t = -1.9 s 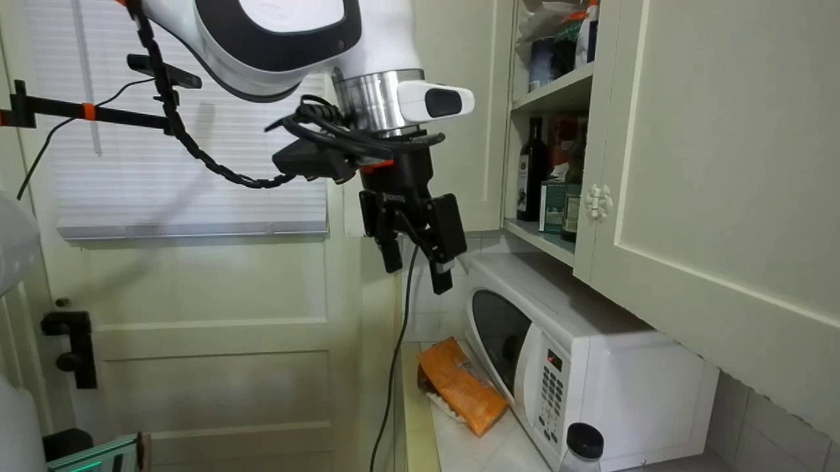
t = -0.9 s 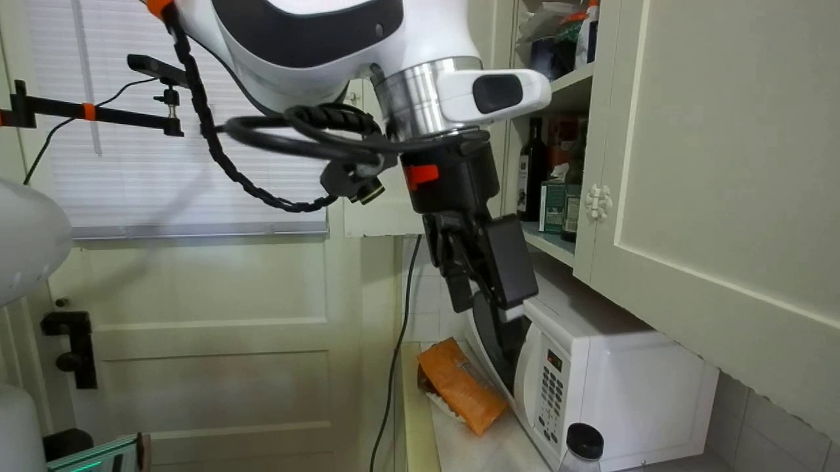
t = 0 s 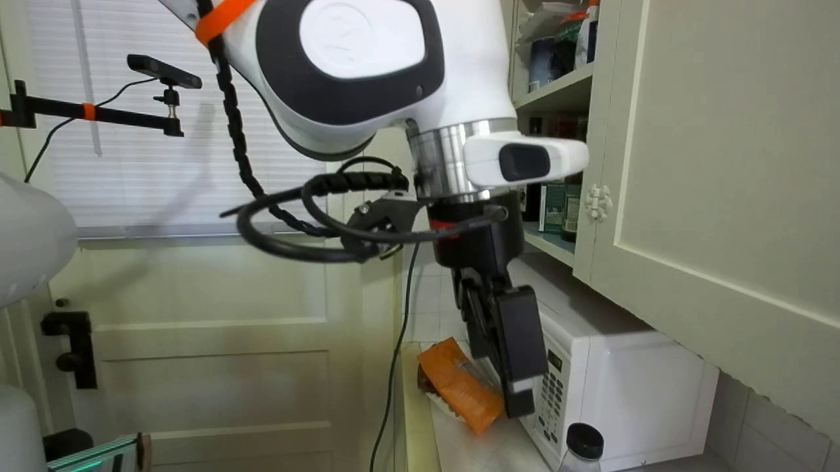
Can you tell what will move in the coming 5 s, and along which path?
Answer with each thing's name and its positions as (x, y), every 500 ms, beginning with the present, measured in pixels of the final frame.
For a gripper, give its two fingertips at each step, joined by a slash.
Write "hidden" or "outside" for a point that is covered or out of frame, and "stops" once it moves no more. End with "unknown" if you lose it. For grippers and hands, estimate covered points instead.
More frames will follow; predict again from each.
gripper: (522, 410)/(484, 358) outside/(521, 431) outside outside outside outside outside outside outside outside outside

